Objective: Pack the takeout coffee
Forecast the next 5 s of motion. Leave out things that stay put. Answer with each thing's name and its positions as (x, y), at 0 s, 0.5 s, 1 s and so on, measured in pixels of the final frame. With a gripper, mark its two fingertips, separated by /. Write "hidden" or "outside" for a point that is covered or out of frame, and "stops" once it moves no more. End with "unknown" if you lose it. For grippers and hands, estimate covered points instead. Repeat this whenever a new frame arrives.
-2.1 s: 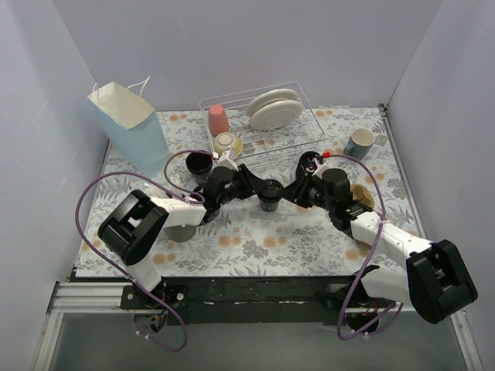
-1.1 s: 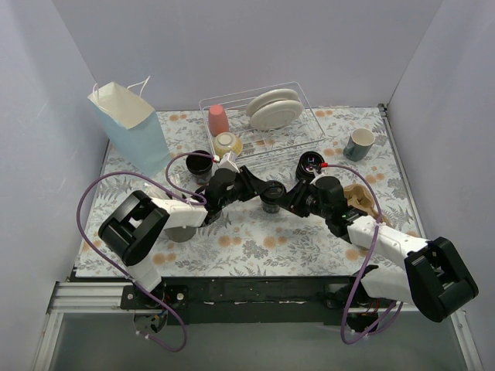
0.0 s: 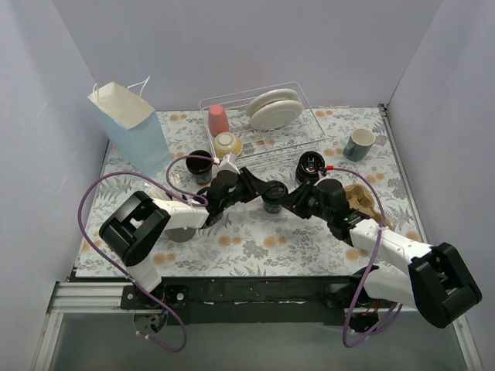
black lidded coffee cup: (274, 197) (274, 197) (276, 198) (276, 196) (275, 193) (274, 190) (273, 190) (221, 193) (213, 195) (211, 200) (209, 201)
open black cup: (200, 167) (200, 167) (200, 167) (200, 167) (200, 167) (200, 167) (199, 167) (191, 164) (183, 161) (183, 161) hidden
robot's left gripper: (262, 193)/(268, 190) (262, 192)/(267, 190) (264, 194)/(269, 191) (263, 193)/(268, 190) (263, 193)/(268, 190) (261, 196)/(266, 194) (263, 195)/(269, 192) (255, 213)/(262, 211) (244, 212)/(258, 211) (219, 186)/(247, 184) (201, 172)/(232, 169)
robot's right gripper: (279, 200)/(283, 203) (279, 199)/(283, 202) (283, 199)/(288, 203) (284, 200)/(285, 201) (287, 197)/(287, 197) (288, 186)/(289, 186) (293, 185)/(297, 186) (290, 180)/(294, 181) (289, 178)/(294, 178) (266, 188)/(276, 184) (215, 194)/(228, 179)

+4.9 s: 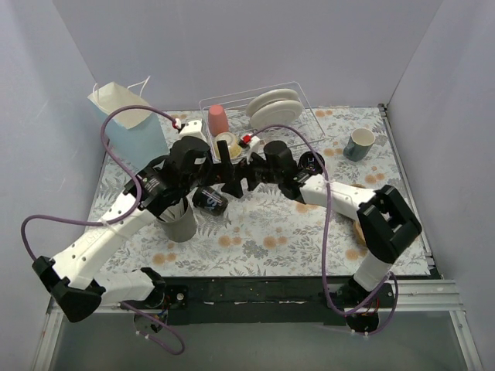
black lidded coffee cup: (210, 201) (208, 202) (209, 202) (211, 202) (211, 202) (224, 201) (248, 200) (272, 198) (271, 200) stops
robot's left gripper: (202, 171)/(233, 168) (193, 171)/(224, 168) (189, 171)/(219, 168) (197, 175)/(227, 174) (198, 175)/(227, 175) (195, 175)/(225, 175) (208, 177)/(232, 171) (236, 182)/(251, 174) (250, 182)/(261, 180) (257, 184)/(261, 185) (256, 184)/(259, 185)
robot's right gripper: (221, 189)/(235, 175) (206, 208)/(218, 192) (214, 214)/(225, 201) (221, 208)/(233, 191) (214, 211)/(224, 193) (215, 210)/(223, 198) (253, 209)/(261, 195) (272, 212)/(282, 195) (272, 216)/(281, 197) (270, 218)/(278, 200) (268, 221)/(278, 198)

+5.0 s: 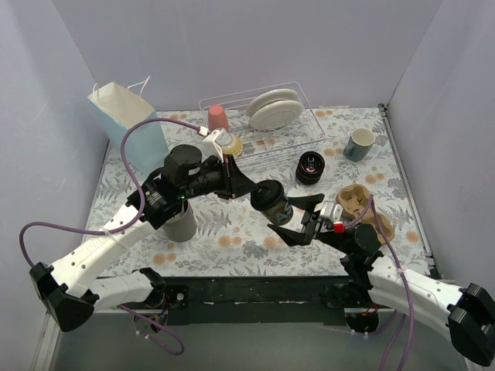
black lidded coffee cup: (272, 202) (267, 200) (248, 197) (242, 202) (241, 208) (245, 211) (247, 213) (247, 213) (247, 213) (250, 210) (288, 201)
robot's left gripper: (255, 185)/(257, 185) (250, 184)/(252, 184) (231, 185)/(233, 185) (226, 191)/(228, 190) (225, 197)/(227, 197) (225, 196)/(234, 195) (214, 180)/(243, 175) (190, 169)/(215, 166) (190, 177)/(217, 174) (191, 182)/(219, 179) (193, 181)/(222, 180)
robot's right gripper: (268, 223)/(279, 197) (278, 223)/(293, 200) (282, 206)/(303, 197) (284, 207)/(306, 200) (285, 207)/(307, 202) (284, 206)/(306, 201) (261, 192)/(274, 188) (237, 208)/(248, 204) (235, 210)/(243, 206) (238, 207)/(238, 207) (272, 200)/(273, 200)

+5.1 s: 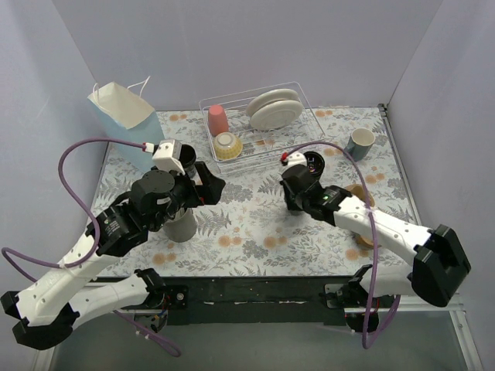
black lidded coffee cup: (296, 199) (314, 195) (314, 195) (306, 199) (305, 200) (305, 200) (296, 195) (281, 189) (273, 179) (273, 174) (275, 173)
robot's left gripper: (194, 181)/(224, 180) (189, 184)/(220, 181) (181, 165)/(213, 159) (174, 149)/(206, 142) (179, 158)/(211, 153) (181, 161)/(212, 157) (183, 162)/(214, 158) stops
robot's right gripper: (288, 197)/(289, 197) (309, 189)/(309, 189) (308, 190)/(314, 188) (307, 184)/(317, 181) (296, 194)/(311, 189) (302, 202)/(311, 198) (305, 201)/(311, 199) (283, 197)/(288, 196) (279, 183)/(282, 186) (279, 177)/(281, 181) (282, 176)/(284, 180)

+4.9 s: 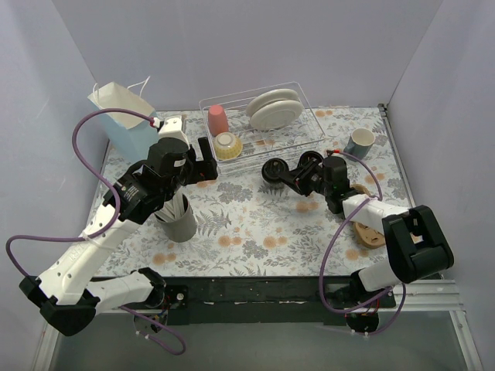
light blue paper bag: (131, 128) (131, 128) (131, 128) (131, 128) (131, 128) (132, 127) (140, 115) (162, 123) (194, 146) (225, 184) (247, 210)
robot's left gripper: (184, 165)/(215, 161) (180, 165)/(212, 161) (172, 154)/(205, 150) (135, 111)/(167, 106) (134, 111)/(155, 111) (140, 116)/(149, 116) (129, 87)/(131, 87) (125, 58)/(126, 58) (186, 105)/(187, 105) (226, 148)/(227, 148) (257, 182)/(262, 183)
robot's right gripper: (281, 175)/(284, 179) (283, 173)/(287, 180) (285, 171)/(290, 178) (297, 169)/(305, 172) (296, 176)/(304, 176) (295, 175)/(303, 175) (295, 174)/(303, 174) (306, 164)/(316, 162) (324, 171)/(335, 169) (325, 175)/(336, 174) (326, 177)/(337, 177)

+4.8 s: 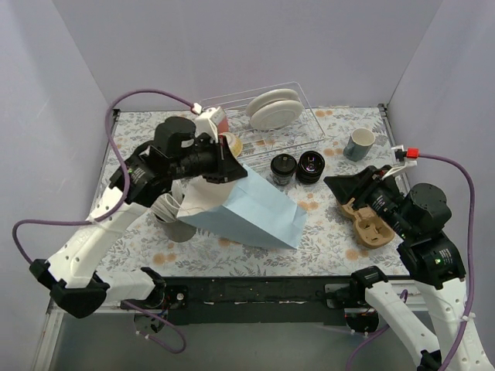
light blue paper bag: (243, 207) (254, 214) (261, 219) (265, 221) (265, 222) (262, 221) (261, 216) (260, 211) stops
robot's left gripper: (246, 172)/(247, 172) (265, 183)/(281, 185) (269, 161)/(289, 167) (227, 159)/(251, 162) (211, 199)/(228, 201) (220, 194)/(222, 194) (217, 190)/(219, 190) (214, 186)/(227, 184) (205, 186)/(235, 191) (196, 183)/(227, 189) (197, 184)/(228, 190)
robot's right gripper: (325, 176)/(336, 175) (325, 179)/(338, 179) (312, 209)/(320, 210) (311, 219)/(320, 220) (318, 217)/(328, 218) (335, 199)/(353, 202) (350, 196)/(371, 201) (362, 202)/(383, 209) (356, 201)/(372, 199) (359, 207)/(371, 204) (356, 211)/(370, 206)

